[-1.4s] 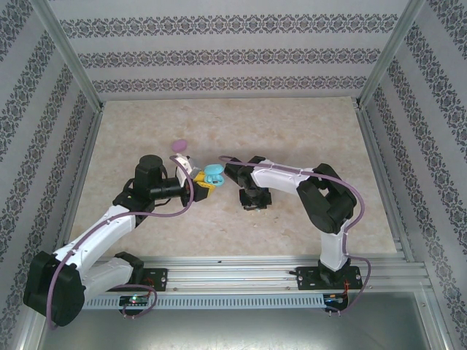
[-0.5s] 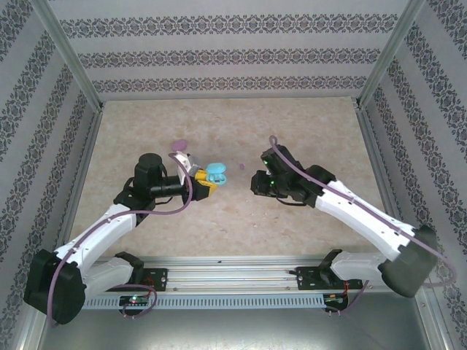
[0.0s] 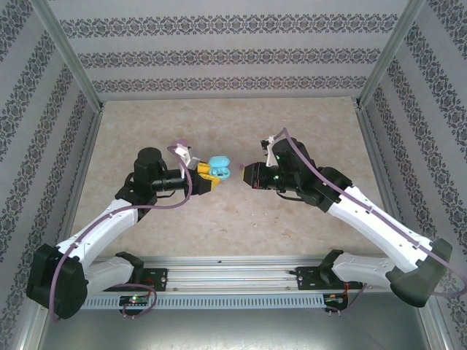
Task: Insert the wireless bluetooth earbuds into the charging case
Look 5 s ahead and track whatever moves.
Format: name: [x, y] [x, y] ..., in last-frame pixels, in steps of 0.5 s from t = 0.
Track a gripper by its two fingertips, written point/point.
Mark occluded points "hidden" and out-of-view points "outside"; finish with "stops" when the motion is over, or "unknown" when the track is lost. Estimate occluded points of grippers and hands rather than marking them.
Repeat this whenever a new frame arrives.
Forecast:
robot's left gripper: [216, 172]/[219, 178] [218, 172]/[220, 179] [220, 172]/[221, 178] [220, 172]/[221, 178] [220, 171]/[221, 178] [220, 172]/[222, 178] [220, 171]/[222, 177] [220, 170]/[222, 177] [221, 168]/[223, 174] [220, 166]/[222, 172] [220, 159]/[222, 166]
robot's right gripper: [244, 174]/[246, 175] [225, 167]/[228, 167] [224, 170]/[226, 170] [225, 169]/[227, 169] [225, 170]/[229, 169] [223, 170]/[233, 169] [230, 164]/[242, 162] [233, 144]/[245, 147] [226, 152]/[236, 156] [226, 156]/[236, 164] [217, 159]/[222, 166]

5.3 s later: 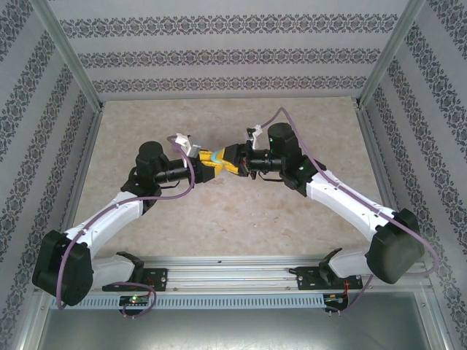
blue charging case: [220, 157] [223, 156] [239, 154] [260, 153] stops
robot's left gripper: [219, 159]/[222, 165] [217, 157]/[221, 169] [211, 161]/[218, 177] [204, 161]/[213, 175] [201, 159]/[210, 172] [192, 148]/[202, 157] [182, 132]/[193, 135] [176, 141]/[190, 144] [173, 141]/[188, 145] [171, 142]/[185, 150] [173, 145]/[181, 151]
robot's right gripper: [217, 159]/[220, 163] [216, 159]/[219, 163] [242, 148]/[245, 153] [258, 150]/[261, 154] [255, 152]/[259, 158] [262, 155]/[271, 164] [266, 158]/[277, 165] [265, 169]/[277, 175] stops

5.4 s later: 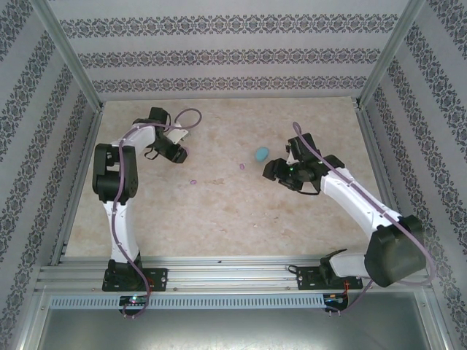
pink charging case: [182, 152] [214, 166] [223, 174] [226, 174] [227, 173] [229, 165] [231, 157] [229, 154] [228, 154] [228, 155] [227, 158]
robot's left gripper: [176, 155]/[183, 159] [208, 168]/[212, 174] [221, 175]/[224, 182] [224, 175]/[226, 183] [223, 174]/[226, 182] [219, 154]/[225, 171] [221, 155]/[226, 172] [227, 154]/[230, 166] [228, 152]/[230, 162] [228, 152]/[230, 160] [225, 156]/[227, 165]
robot's right gripper: [266, 174]/[279, 181] [268, 181]/[279, 188] [252, 176]/[262, 183] [226, 169]/[236, 175] [225, 172]/[228, 173] [235, 163]/[237, 167] [233, 153]/[234, 157] [232, 150]/[233, 154] [231, 149]/[232, 153] [231, 150]/[232, 155] [227, 154]/[229, 161]

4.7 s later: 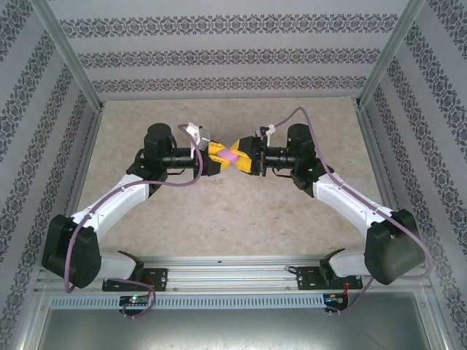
pink charging case: [228, 155] [225, 161] [224, 156] [225, 152] [224, 152] [222, 151] [222, 153] [221, 156] stops
robot's left gripper: [228, 153]/[229, 161] [224, 158]/[226, 166] [217, 147]/[221, 163] [214, 142]/[216, 156] [218, 145]/[220, 159] [221, 148]/[222, 160] [222, 149]/[222, 156] [219, 155]/[220, 162] stops
robot's right gripper: [230, 150]/[232, 161] [223, 156]/[226, 165] [222, 155]/[223, 160] [223, 149]/[224, 154] [222, 149]/[222, 154] [221, 148]/[221, 153] [220, 145]/[221, 154] [250, 133]/[257, 136] [233, 164]/[244, 155] [224, 168]/[234, 157] [228, 152]/[237, 145]

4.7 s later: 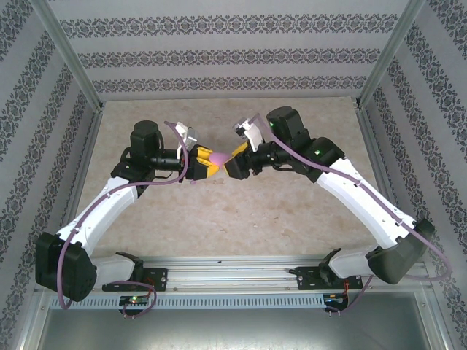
pink charging case: [219, 159] [220, 157] [220, 156] [220, 153] [220, 151] [220, 150] [219, 150] [217, 152] [217, 152] [208, 148] [197, 143]
robot's left gripper: [218, 160]/[218, 167] [218, 159]/[218, 165] [218, 157]/[219, 163] [218, 155]/[219, 161] [219, 156]/[219, 162] [219, 156]/[219, 162] [218, 156]/[218, 163] [219, 154]/[218, 166] [219, 156]/[218, 166] [218, 158]/[218, 164] [209, 156]/[210, 162]
robot's right gripper: [224, 166]/[233, 156] [233, 144]/[243, 139] [234, 154]/[245, 150] [224, 162]/[235, 154] [227, 149]/[239, 142] [220, 146]/[225, 144] [220, 147]/[221, 146] [220, 148]/[221, 147] [219, 149]/[220, 148] [215, 153]/[222, 147] [216, 147]/[227, 144]

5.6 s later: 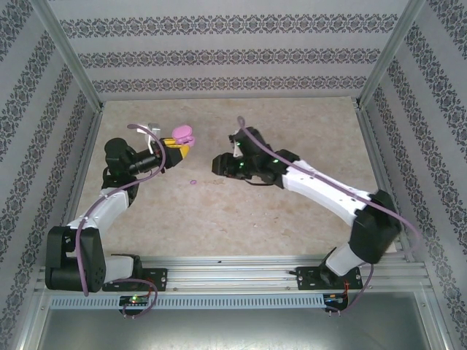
pink charging case: [183, 136] [173, 134] [163, 132] [164, 133] [164, 135] [164, 134] [164, 134] [165, 134] [165, 135] [164, 139] [163, 140]
robot's left gripper: [184, 143]/[187, 146] [169, 137]/[173, 140] [164, 137]/[169, 139] [164, 139]/[169, 141] [165, 140]/[169, 143] [165, 140]/[170, 143] [165, 140]/[170, 143] [166, 140]/[170, 143] [166, 140]/[170, 143] [166, 144]/[170, 147] [163, 147]/[168, 149]
robot's right gripper: [214, 168]/[223, 169] [192, 178]/[201, 178] [194, 184]/[204, 189] [193, 179]/[201, 186] [190, 182]/[198, 189] [189, 181]/[195, 187] [193, 179]/[198, 183] [193, 177]/[198, 182] [190, 171]/[197, 174] [189, 171]/[199, 171] [192, 178]/[201, 178]

